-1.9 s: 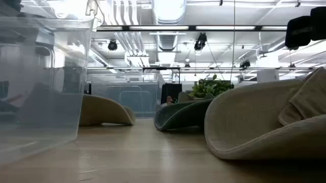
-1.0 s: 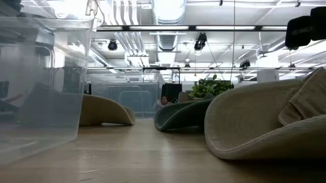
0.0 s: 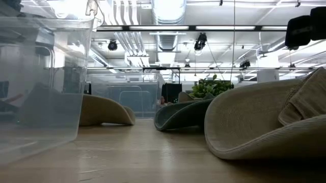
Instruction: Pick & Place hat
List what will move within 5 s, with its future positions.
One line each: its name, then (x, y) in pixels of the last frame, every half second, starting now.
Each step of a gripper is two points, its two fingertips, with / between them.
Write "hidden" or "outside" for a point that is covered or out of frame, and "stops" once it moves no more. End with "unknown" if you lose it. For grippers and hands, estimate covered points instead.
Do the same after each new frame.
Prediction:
robot's right gripper: (318, 11)/(318, 11) outside outside (262, 28)/(261, 39) (258, 39)/(264, 45) (273, 58)/(282, 59) (296, 80)/(307, 76) (298, 100)/(309, 97) (295, 108)/(307, 106) (296, 110)/(301, 109) (277, 92)/(278, 92)

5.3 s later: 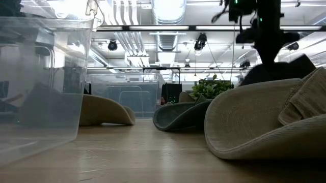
dark baseball cap: (278, 87) (260, 68) (240, 57) (210, 51) (177, 47) (147, 39) (138, 35) (129, 31) (127, 30) (122, 27) (117, 24)
robot's left gripper: (39, 15)/(39, 15) (39, 16)/(39, 16) (42, 10)/(42, 10) outside (65, 11)/(61, 1) (71, 7)/outside (76, 2)/outside (80, 5)/outside (80, 2)/outside outside (76, 7)/(76, 7)
robot's right gripper: (266, 68)/(266, 68) (250, 47)/(250, 47) (239, 37)/(239, 37) (206, 24)/(206, 24) (179, 21)/(179, 21) (152, 11)/(152, 11) (141, 14)/(141, 14) outside outside outside (147, 7)/(150, 6)

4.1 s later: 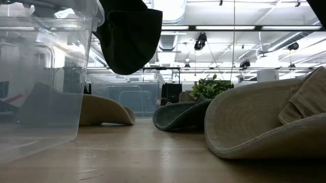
dark baseball cap: (126, 29) (121, 27) (116, 24) (111, 14) (112, 4) (115, 5) (119, 17) (133, 44) (131, 57) (133, 72) (131, 89)
robot's left gripper: outside outside (75, 7)/(75, 7) (71, 3)/(71, 3) outside outside (83, 6)/(83, 5) (103, 36)/(103, 36) (102, 48)/(102, 48) (107, 56)/(107, 55) (108, 63)/(111, 58)
robot's right gripper: outside outside (151, 8)/(155, 5) (160, 0)/outside outside outside outside outside outside outside outside

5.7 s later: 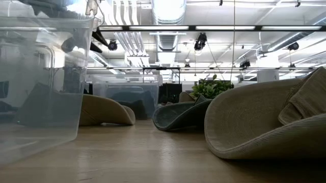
dark green baseball cap: (195, 114) (195, 114) (195, 114) (202, 111) (210, 107) (199, 71) (188, 37) (174, 31) (165, 35) (159, 36) (159, 37)
robot's left gripper: (100, 48)/(106, 42) (103, 47)/(108, 42) (109, 35)/(113, 28) (108, 35)/(112, 27) (108, 38)/(112, 30) (108, 38)/(112, 31) (111, 34)/(114, 24) (113, 30)/(116, 19) (115, 29)/(118, 18) (122, 31)/(124, 20) (126, 32)/(127, 31)
robot's right gripper: outside (208, 8)/(203, 14) (224, 83)/(216, 81) (233, 113)/(223, 106) (215, 96)/(214, 96) (194, 59)/(194, 59) (178, 23)/(178, 23) (164, 21)/(164, 21) (155, 26)/(155, 25) (148, 23)/(148, 23) (148, 24)/(148, 24)

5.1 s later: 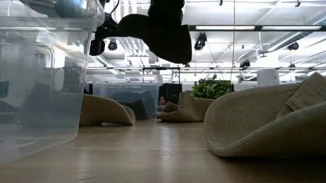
dark green baseball cap: (159, 37) (149, 49) (138, 66) (134, 83) (132, 89) stops
robot's left gripper: (127, 31)/(127, 30) (120, 36)/(120, 36) (110, 46)/(110, 46) (110, 62)/(110, 61) (108, 72)/(110, 71) (103, 69)/(110, 65) (100, 45)/(105, 39) (104, 38)/(108, 31) (105, 37)/(109, 29) stops
robot's right gripper: (148, 24)/(148, 23) (154, 22)/(156, 16) (158, 19)/(161, 13) (158, 20)/(161, 13) (160, 24)/(163, 18) (161, 27)/(164, 21) (162, 29)/(165, 23) (177, 43)/(181, 38) (217, 65)/(212, 66) (250, 56)/(240, 66) (263, 89)/(253, 97)

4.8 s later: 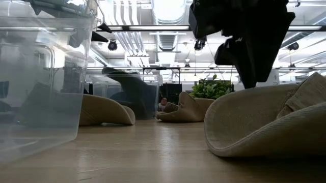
tan baseball cap: (279, 118) (279, 118) (281, 119) (232, 75) (193, 39) (176, 25) (171, 27) (166, 29) (163, 31) (159, 13) hidden
robot's left gripper: (106, 36)/(110, 28) (106, 37)/(110, 28) (106, 37)/(110, 28) (110, 28)/(112, 18) (115, 15)/(114, 4) (125, 13)/(124, 2) (136, 9)/outside (139, 11)/(139, 0) (138, 6)/(138, 5) outside outside
robot's right gripper: (263, 79)/(253, 87) (272, 91)/(262, 99) (282, 104)/(281, 104) (225, 54)/(225, 54) (190, 7)/(190, 7) (182, 8)/(182, 8) (174, 9)/(174, 9) (169, 6)/(169, 6) (169, 6)/(170, 6) outside outside

